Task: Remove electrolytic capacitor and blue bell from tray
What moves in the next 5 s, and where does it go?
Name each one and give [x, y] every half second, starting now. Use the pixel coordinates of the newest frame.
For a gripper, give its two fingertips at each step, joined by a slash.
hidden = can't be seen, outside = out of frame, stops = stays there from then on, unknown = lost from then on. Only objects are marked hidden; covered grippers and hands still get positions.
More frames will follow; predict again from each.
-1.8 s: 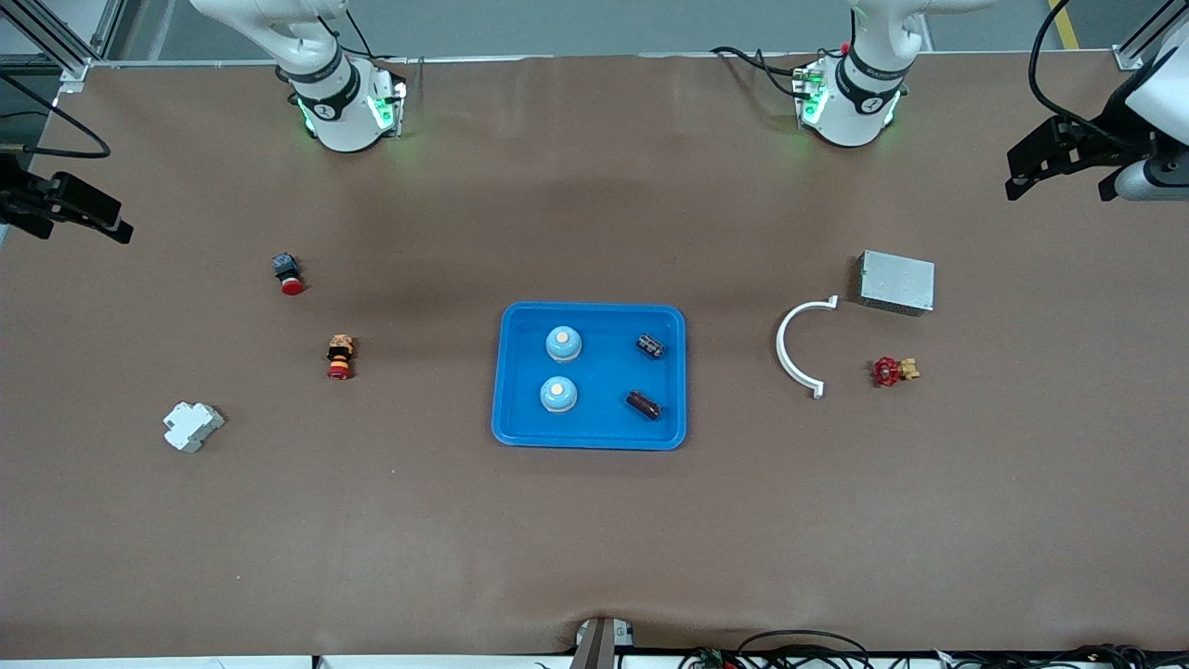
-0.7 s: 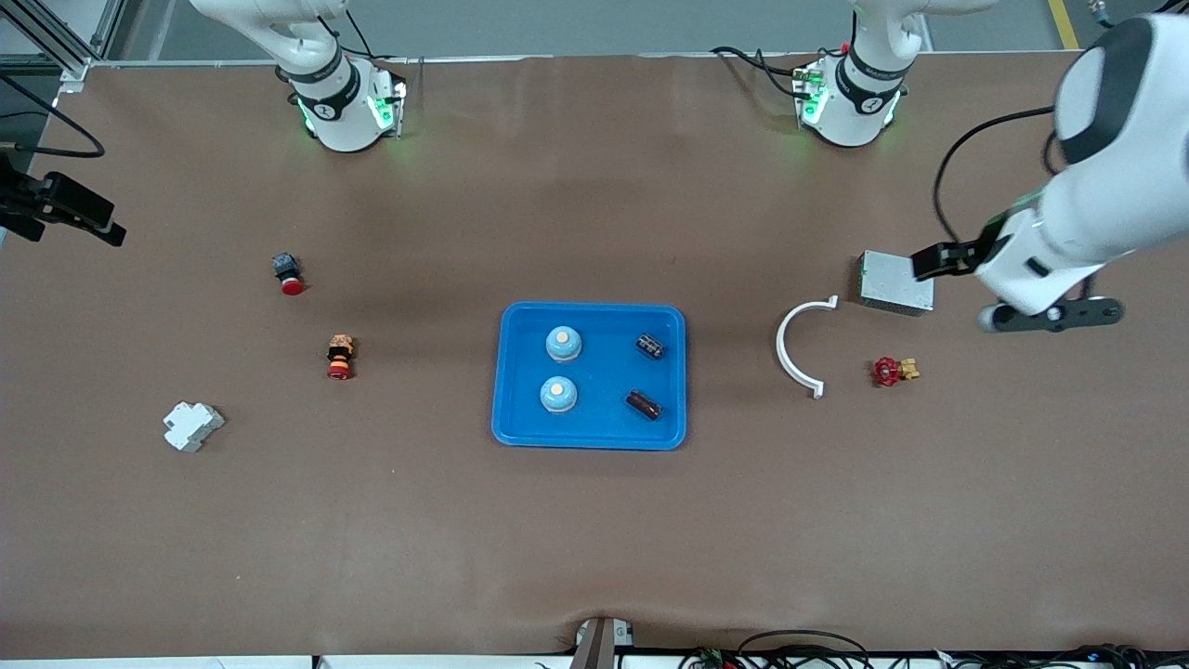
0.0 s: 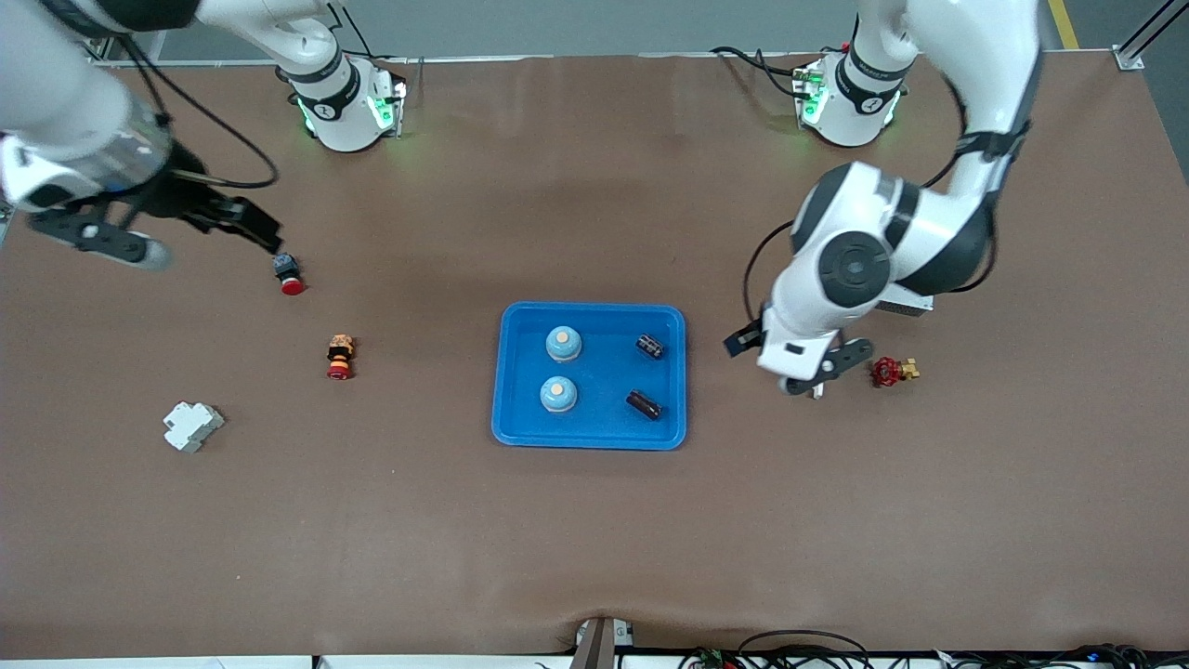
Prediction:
light blue bell: [563, 344] [563, 344] [563, 344] [563, 344] [563, 344] [563, 344] [564, 345] [565, 346] [561, 348] [491, 350] [343, 356]
black electrolytic capacitor: [650, 346] hidden hidden hidden hidden hidden hidden hidden hidden [847, 353] hidden
robot's left gripper: [740, 344]/[789, 318] [661, 368]/[692, 338] [647, 362]/[668, 337] [645, 351]/[656, 338] [655, 363]/[667, 349] [741, 371]/[752, 355] [841, 369]/[851, 354] [847, 364]/[858, 351] [845, 360]/[857, 347] [843, 382]/[872, 348] [824, 389]/[861, 352]
robot's right gripper: [213, 228]/[275, 247] [371, 229]/[422, 254] [465, 235]/[509, 260] [520, 270]/[559, 298] [536, 302]/[574, 330] [542, 317]/[578, 344] [542, 325]/[578, 353] [553, 335]/[576, 353] [553, 332]/[577, 352] [479, 335]/[509, 354] [323, 344]/[359, 354]

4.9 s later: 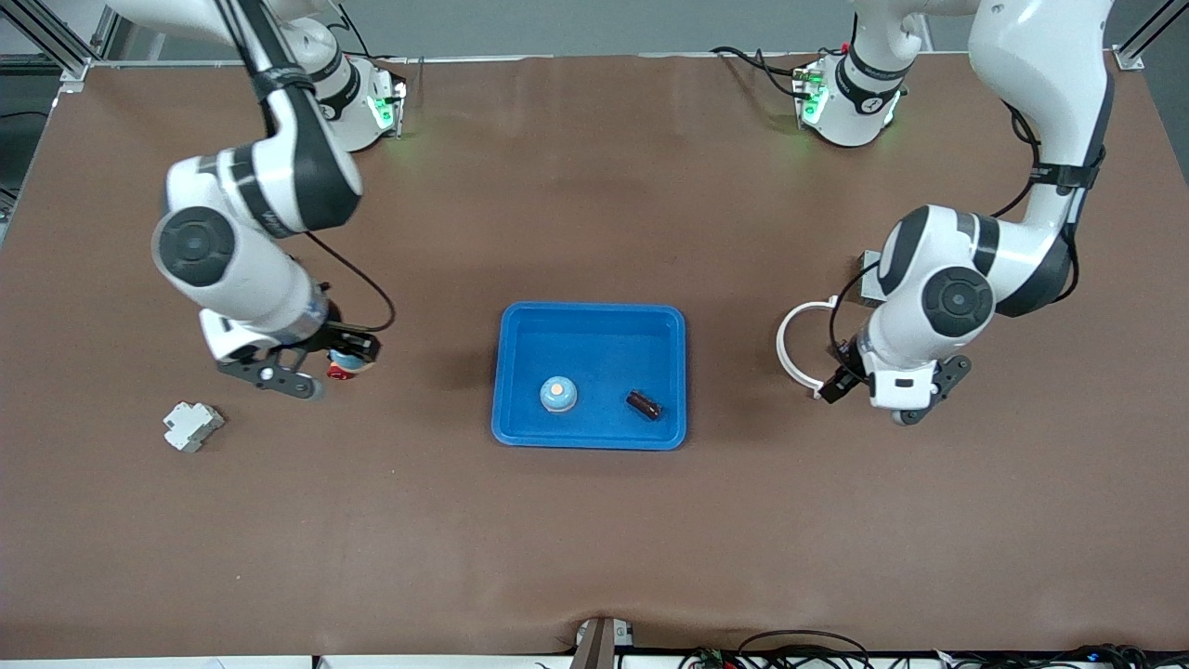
light blue bell: [351, 357] [284, 351] [279, 357] [273, 362] [277, 366] [283, 368] stops
dark brown electrolytic capacitor: [643, 405] [643, 405] [643, 405] [643, 405] [643, 405] [649, 404] [667, 402] [684, 400] [743, 396] [839, 390] [914, 385]
robot's left gripper: [831, 389]/[867, 352] [764, 399]/[797, 358] [719, 408]/[746, 364] [694, 416]/[720, 372] [653, 417]/[674, 376] [633, 415]/[651, 385] [632, 407]/[640, 394] [655, 410]/[663, 396] [745, 396]/[755, 380] [860, 388]/[872, 375] [909, 377]/[923, 366]
robot's right gripper: [336, 344]/[371, 356] [260, 348]/[295, 353] [244, 356]/[277, 358] [247, 360]/[278, 362] [256, 364]/[286, 367] [262, 365]/[291, 368] [264, 368]/[293, 372] [267, 369]/[295, 374] [257, 370]/[300, 375] [240, 355]/[289, 359] [353, 325]/[403, 346]

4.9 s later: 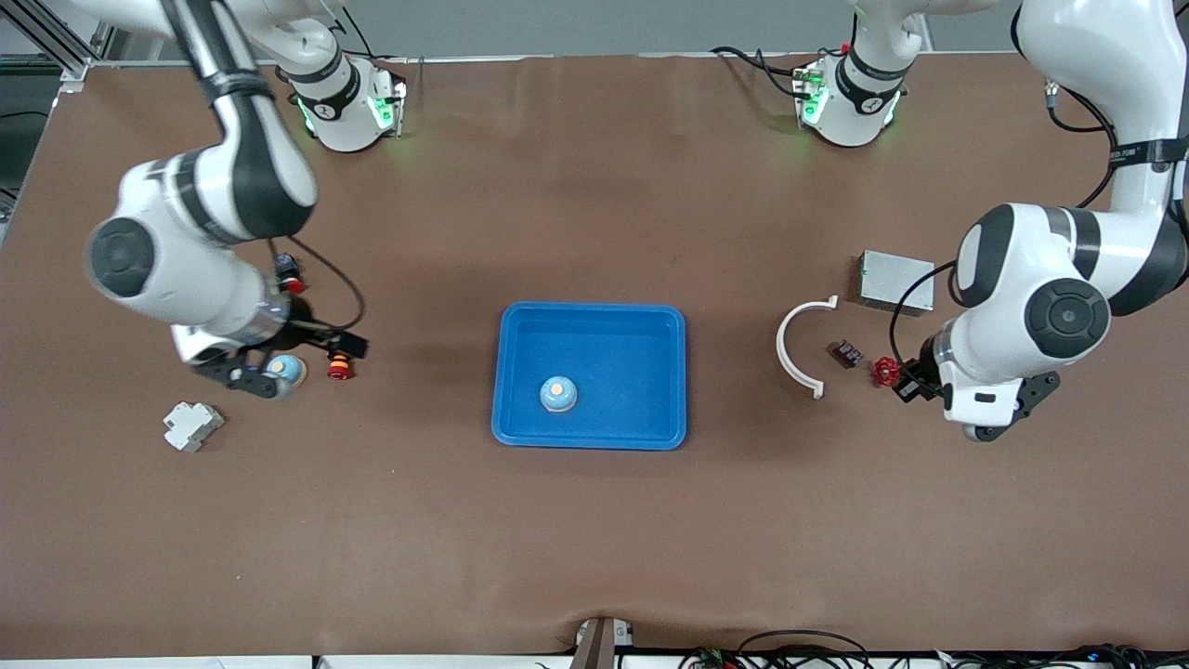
light blue bell: [557, 394] [557, 394] [557, 394] [557, 394] [557, 394] [557, 394] [535, 399] [506, 405] [477, 411] [374, 417] [305, 426]
dark brown electrolytic capacitor: [910, 385] [925, 385] [939, 386] [952, 387] [953, 391] [944, 395] [939, 399] [936, 404] stops
robot's left gripper: [904, 380]/[918, 368] [919, 373]/[933, 362] [919, 379]/[934, 370] [943, 385]/[959, 377] [948, 389]/[964, 381] [932, 394]/[946, 386] [939, 411]/[953, 405] [935, 409]/[951, 405] [919, 411]/[953, 403] [958, 417]/[1016, 405] [1037, 388]/[1111, 377]
robot's right gripper: [314, 334]/[364, 351] [436, 326]/[481, 354] [506, 351]/[545, 383] [523, 372]/[559, 405] [537, 376]/[572, 408] [541, 379]/[575, 409] [548, 385]/[571, 405] [541, 372]/[565, 394] [481, 391]/[511, 410] [352, 411]/[386, 424] [282, 423]/[317, 430]

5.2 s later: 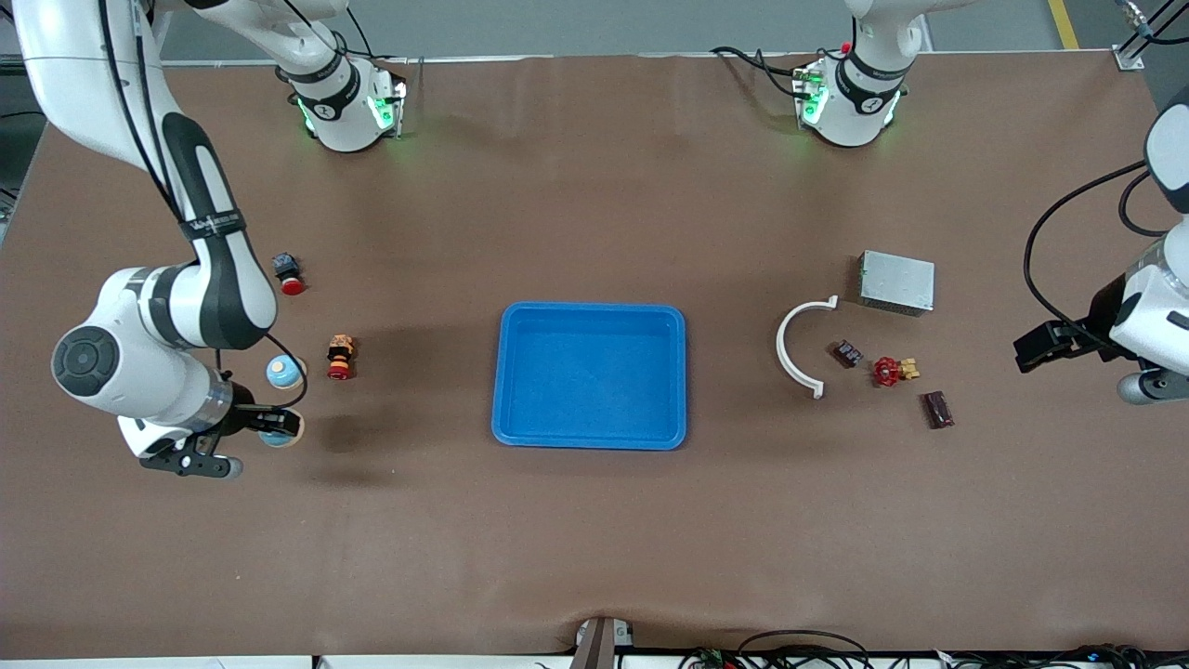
light blue bell: [280, 429] [262, 422] [255, 422] [263, 424] stops
robot's left gripper: [1024, 365]/[1098, 354] [1057, 301]/[1141, 293] [1025, 232]/[1108, 228] [1000, 197]/[1081, 193] [997, 194]/[1078, 191] [996, 193]/[1077, 190] [996, 193]/[1077, 189] [994, 192]/[1075, 189] [991, 191]/[1072, 188] [990, 184]/[1072, 182] [986, 174]/[1068, 172]
robot's right gripper: [259, 425]/[293, 430] [241, 421]/[273, 423] [233, 420]/[264, 421] [243, 421]/[273, 423] [248, 422]/[278, 424] [236, 420]/[281, 423] [227, 420]/[274, 422] [209, 388]/[260, 390] [174, 328]/[233, 331] [121, 286]/[190, 289] [78, 262]/[152, 264]

